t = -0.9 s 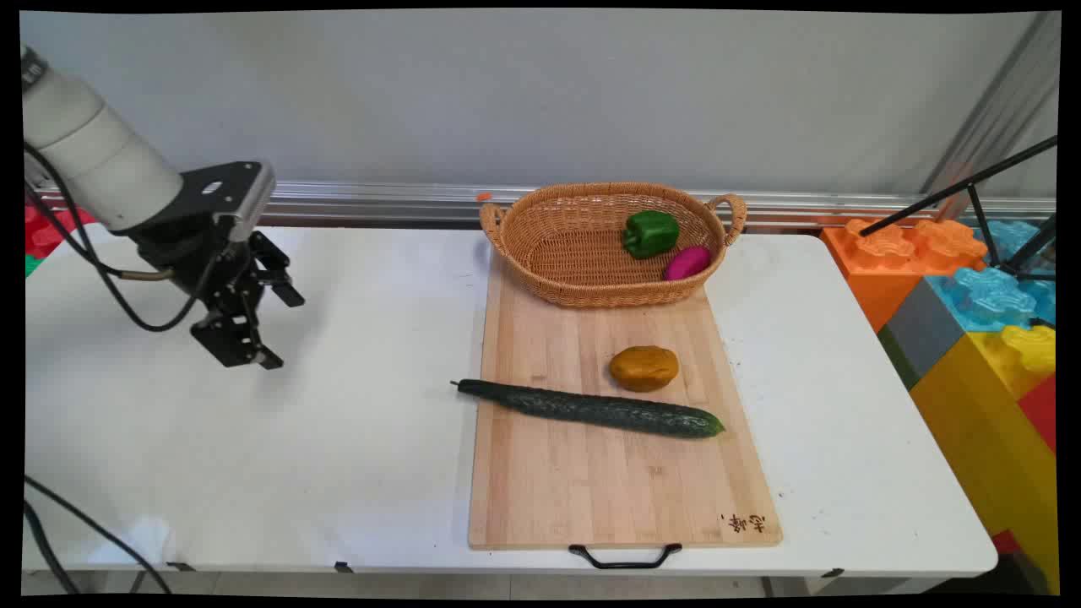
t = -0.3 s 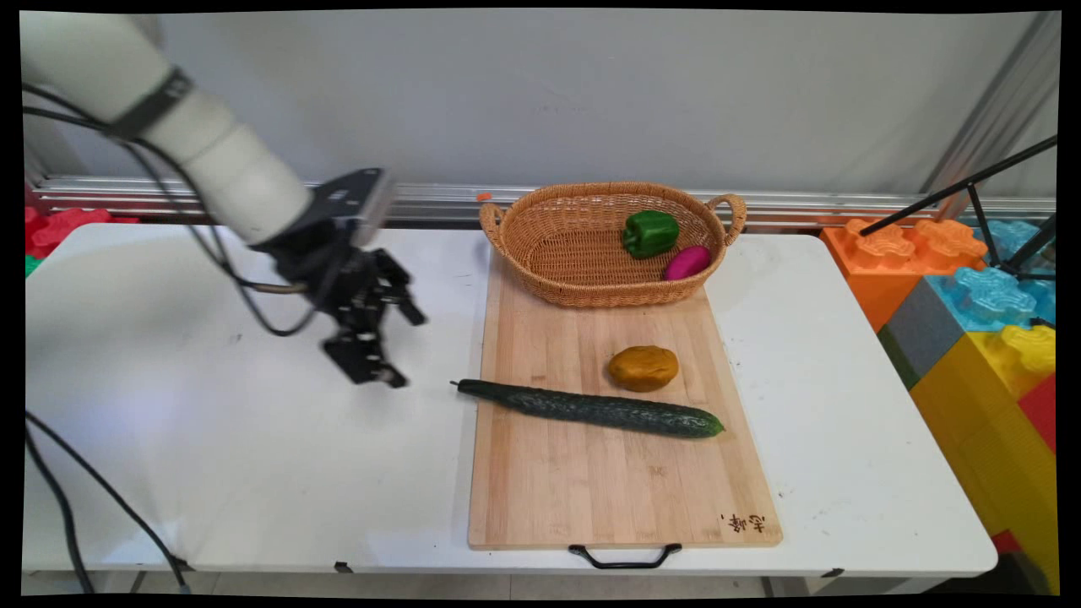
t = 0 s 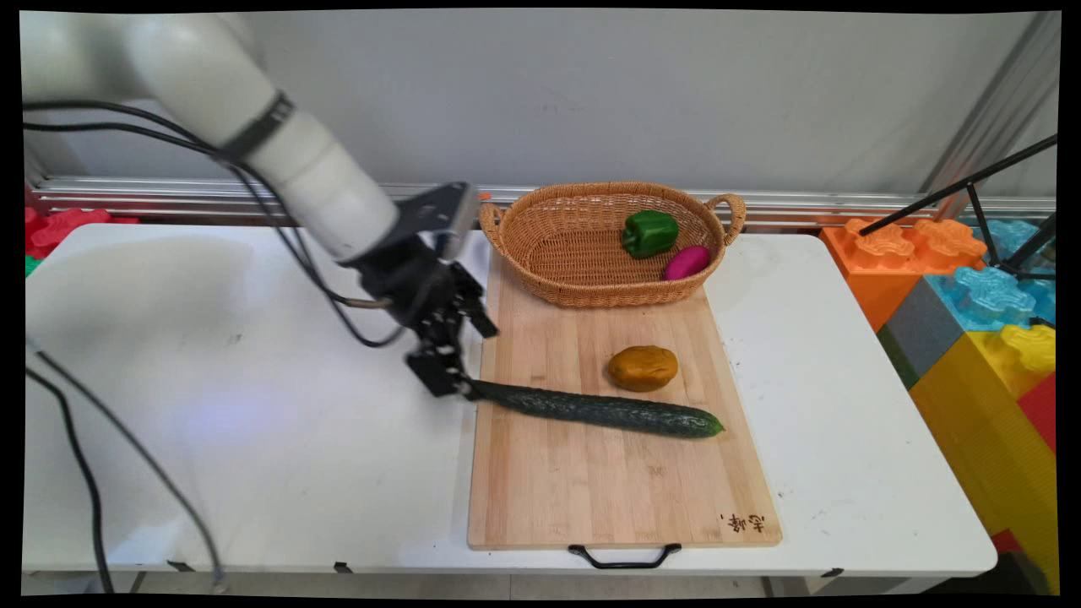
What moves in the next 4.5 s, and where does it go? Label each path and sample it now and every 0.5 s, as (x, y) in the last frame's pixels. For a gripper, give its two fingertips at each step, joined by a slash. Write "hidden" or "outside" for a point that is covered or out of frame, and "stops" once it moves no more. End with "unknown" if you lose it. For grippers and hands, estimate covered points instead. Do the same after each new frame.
long green cucumber: (595, 409) (595, 409) (595, 409) (598, 405) (620, 397) (694, 302) (691, 229) (670, 215) (647, 230) (638, 247)
black robot gripper: (478, 395)/(495, 333) (520, 413)/(533, 353) (542, 422)/(551, 368) (547, 413)/(550, 390) (562, 405)/(566, 382) (627, 320)/(631, 295) (633, 245)/(637, 222) (621, 224)/(627, 202) (596, 236)/(607, 208) (584, 257)/(603, 209)

